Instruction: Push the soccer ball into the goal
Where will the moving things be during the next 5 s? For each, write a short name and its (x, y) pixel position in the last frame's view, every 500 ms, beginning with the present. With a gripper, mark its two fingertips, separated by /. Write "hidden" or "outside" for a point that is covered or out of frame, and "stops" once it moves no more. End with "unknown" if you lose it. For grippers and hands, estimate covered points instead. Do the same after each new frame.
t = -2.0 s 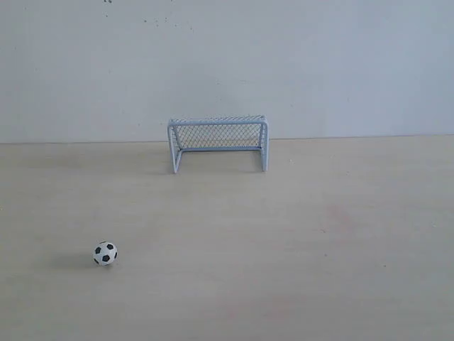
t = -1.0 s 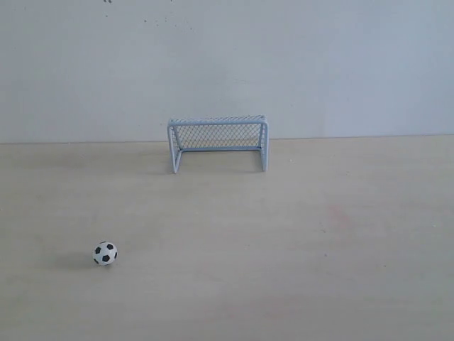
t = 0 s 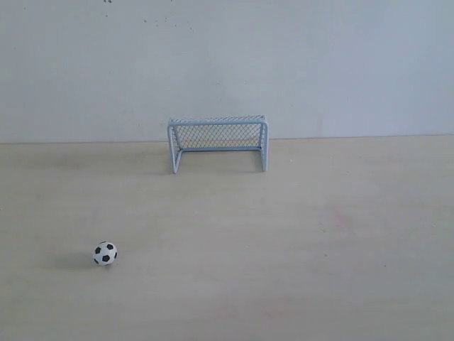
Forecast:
black and white soccer ball: (105, 254) (105, 254) (105, 254) (105, 254) (105, 254) (105, 254) (105, 254) (105, 254) (173, 186) (226, 158) (250, 169)
robot's left gripper: outside outside outside (31, 215)/(28, 218) (54, 247)/(52, 250) (67, 261)/(64, 264) (79, 272)/(77, 274) (80, 276)/(77, 279) (83, 4)/(86, 7) outside outside

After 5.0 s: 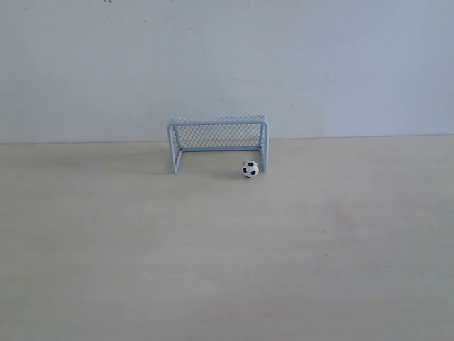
black and white soccer ball: (250, 169) (264, 181) (272, 197) (268, 217) (257, 240) (232, 271) (207, 302) hidden hidden hidden hidden

